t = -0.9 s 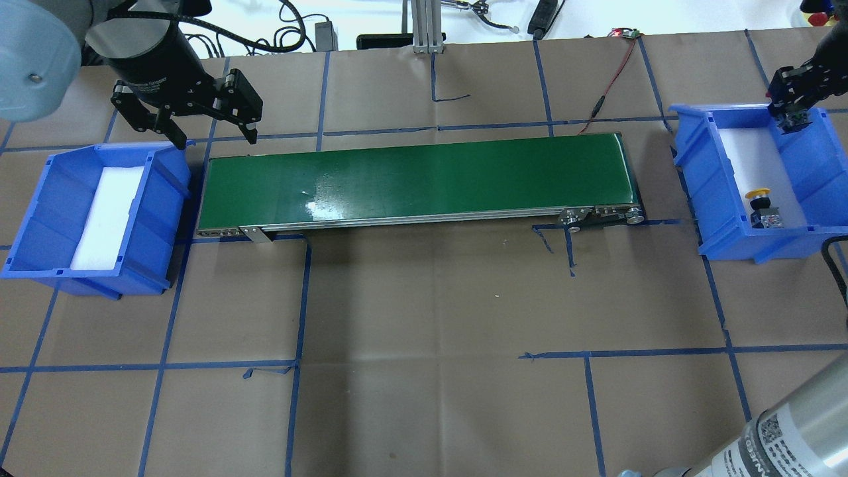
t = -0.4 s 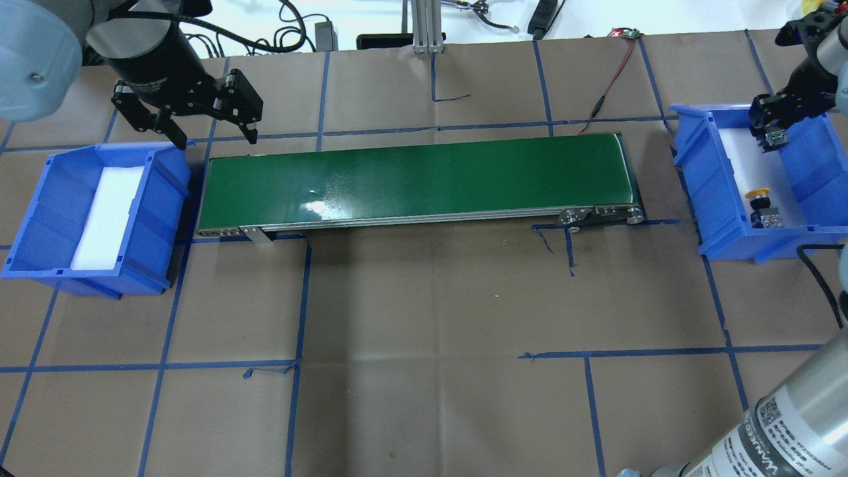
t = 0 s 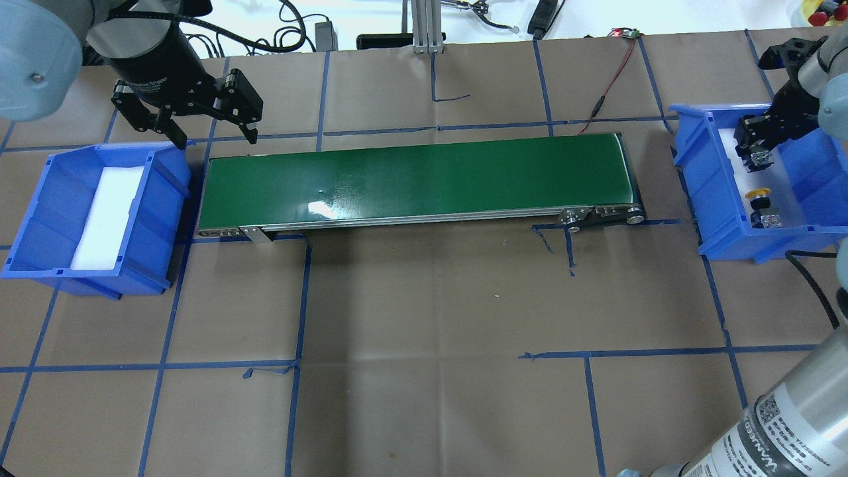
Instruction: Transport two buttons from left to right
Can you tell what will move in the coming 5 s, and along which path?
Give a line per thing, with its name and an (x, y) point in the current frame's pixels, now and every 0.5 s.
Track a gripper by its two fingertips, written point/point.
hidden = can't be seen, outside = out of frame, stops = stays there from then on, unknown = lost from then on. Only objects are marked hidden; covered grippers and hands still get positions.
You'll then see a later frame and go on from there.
robot's right gripper: (741, 151)/(763, 149) (731, 161)/(753, 159) (726, 150)/(772, 146) (757, 115)/(810, 109) (748, 67)/(810, 53) (623, 87)/(688, 82) (561, 120)/(629, 117) (572, 144)/(643, 140) (575, 144)/(646, 141) stops

